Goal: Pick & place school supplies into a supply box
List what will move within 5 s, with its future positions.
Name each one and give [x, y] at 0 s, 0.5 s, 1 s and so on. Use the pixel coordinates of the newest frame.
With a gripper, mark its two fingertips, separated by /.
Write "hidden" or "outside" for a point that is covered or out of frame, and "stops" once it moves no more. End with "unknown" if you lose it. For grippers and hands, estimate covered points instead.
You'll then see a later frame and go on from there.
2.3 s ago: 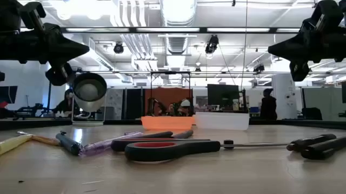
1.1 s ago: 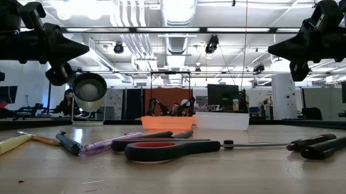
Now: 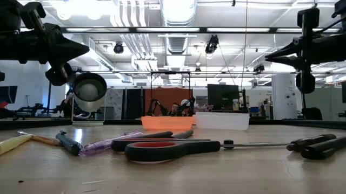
black and red scissors: [190, 148] [190, 148] [190, 148] [190, 148] [190, 148] [190, 148] [190, 148] [190, 148] [190, 148] [191, 148] [198, 146]
robot's left gripper: [88, 55]/[88, 55] [88, 55]/[88, 55] [88, 55]/[88, 55] [88, 55]/[88, 55] [90, 56]/[90, 56] [91, 43]/[91, 43] [85, 40]/[85, 40] [77, 57]/[77, 57] [73, 64]/[73, 64] [72, 68]/[72, 68] [72, 67]/[72, 67]
robot's right gripper: [265, 59]/[265, 59] [259, 38]/[259, 39] [253, 70]/[256, 75] [281, 79]/[285, 89] [260, 82]/[263, 92] [238, 82]/[236, 92] [220, 57]/[216, 74] [181, 105]/[177, 111] [158, 128]/[155, 125] [161, 142]/[158, 136] [178, 165]/[178, 159]

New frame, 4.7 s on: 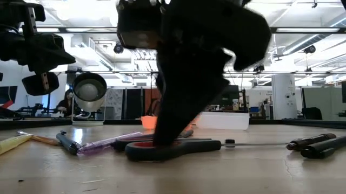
black and red scissors: [191, 148] [203, 145] [208, 144] [215, 105] [217, 80] [212, 108] [219, 120] hidden hidden hidden hidden
dark brown retractable pen: [311, 143] [320, 142] [330, 143] [324, 143] [320, 143] stops
black marker: [327, 148] [330, 148] [342, 150] stops
robot's left gripper: [72, 68]/[72, 67] [72, 67]/[72, 67] [72, 67]/[72, 67] [72, 67]/[72, 67] [72, 66]/[71, 66] [75, 68]/[75, 68] [79, 69]/[79, 69] [84, 60]/[84, 59] [77, 70]/[76, 63] [43, 88]/[43, 88] [57, 79]/[57, 79]
robot's right gripper: [160, 150]/[159, 144] [181, 166]/[181, 162] [178, 145]/[179, 144] [199, 53]/[204, 54] [203, 77]/[207, 77] [204, 103]/[207, 103] [208, 115]/[218, 116] [189, 80]/[198, 80] [234, 75]/[237, 79] [176, 66]/[193, 79] [175, 71]/[191, 83]

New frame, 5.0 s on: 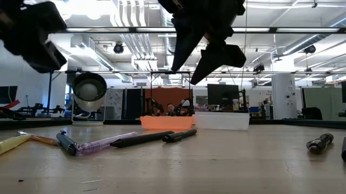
orange pencil: [42, 139] [42, 139] [42, 139] [42, 139] [67, 136] [91, 134] [103, 132] [107, 131] [108, 130] [111, 125] [109, 129]
translucent purple pen: [105, 143] [105, 143] [105, 143] [105, 143] [121, 142] [136, 141] [142, 140] stops
dark blue-gray pen: [67, 143] [67, 143] [67, 143] [67, 143] [113, 139] [158, 134] [176, 132] stops
black tapered pen: [143, 139] [143, 139] [143, 139] [143, 139] [155, 139] [167, 140] [172, 140] stops
black capped pen: [180, 136] [180, 136] [180, 136] [180, 136] [187, 136] [194, 136] stops
robot's left gripper: [57, 79]/[57, 79] [36, 105]/[35, 105] [43, 126]/[25, 129] [33, 150]/[22, 152] [94, 131]/[94, 131] [93, 139]/[93, 139] [88, 133]/[88, 133] [91, 132]/[91, 132] [96, 130]/[96, 130] [100, 125]/[100, 125] [98, 127]/[98, 127]
robot's right gripper: [175, 71]/[191, 83] [180, 74]/[193, 85] [193, 84]/[198, 92] [192, 95]/[197, 99] [190, 85]/[203, 91] [153, 83]/[165, 95] [138, 120]/[152, 128] [142, 109]/[147, 113] [142, 115]/[142, 115] [147, 123]/[147, 123] [151, 128]/[151, 128]

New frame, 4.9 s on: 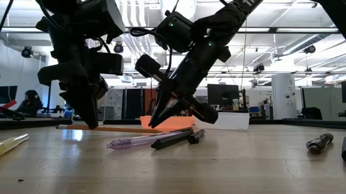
orange pencil: [109, 129] [110, 132] [110, 132] [110, 132] [112, 128] [114, 124] [111, 123] [110, 122] [107, 123] stops
robot's left gripper: [97, 127]/[97, 127] [102, 126]/[101, 126] [101, 126]/[100, 127] [101, 126]/[100, 127] [101, 126]/[100, 127] [101, 126]/[100, 127] [107, 112]/[106, 112] [99, 104]/[96, 105] [84, 107]/[81, 107] [75, 114]/[69, 114] [71, 129]/[65, 132]
robot's right gripper: [150, 127]/[150, 127] [153, 129]/[153, 129] [151, 122]/[151, 122] [156, 129]/[156, 129] [155, 128]/[155, 128] [157, 130]/[157, 130] [160, 133]/[160, 133] [160, 133]/[160, 133] [155, 131]/[155, 131] stops

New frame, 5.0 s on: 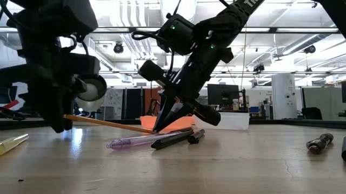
orange pencil: [105, 123] [106, 124] [106, 124] [122, 99] [163, 70] [205, 91] hidden hidden hidden hidden hidden
robot's left gripper: [71, 129]/[65, 132] [77, 125]/[74, 127] [75, 128]/[74, 128] [78, 110]/[78, 110] [159, 62]/[159, 61] [210, 92]/[210, 91] [209, 111]/[210, 111] [205, 113]/[208, 111] [188, 87]/[190, 86] [90, 80]/[88, 79] outside
robot's right gripper: [155, 131]/[155, 131] [155, 130]/[155, 130] [155, 130]/[155, 130] [150, 76]/[150, 76] [196, 30]/[196, 30] [208, 22]/[208, 22] [216, 20]/[216, 20] [216, 22]/[216, 22] [219, 33]/[219, 33] [207, 41]/[208, 41] [188, 43]/[193, 51]

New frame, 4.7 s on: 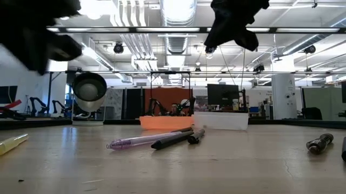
green pen: hidden hidden hidden hidden [16, 99] [143, 57] [186, 80] [212, 94] hidden hidden hidden
yellow pen: [10, 144] [10, 144] [10, 144] [10, 144] [52, 141] [68, 138] stops
robot's left gripper: [44, 74]/[37, 71] outside outside outside outside [149, 55]/[149, 54] [201, 83]/[202, 82] [207, 93]/[210, 91] [186, 84]/[189, 81] [101, 59]/[99, 54] [67, 67]/[62, 63]
robot's right gripper: [206, 46]/[207, 47] [178, 48]/[187, 59] [174, 51]/[185, 63] [175, 53]/[185, 63] [187, 25]/[199, 33] [204, 15]/[216, 21] [219, 19]/[232, 24] [225, 22]/[237, 27] [225, 32]/[234, 38] [179, 58]/[185, 69] [104, 74]/[118, 86]

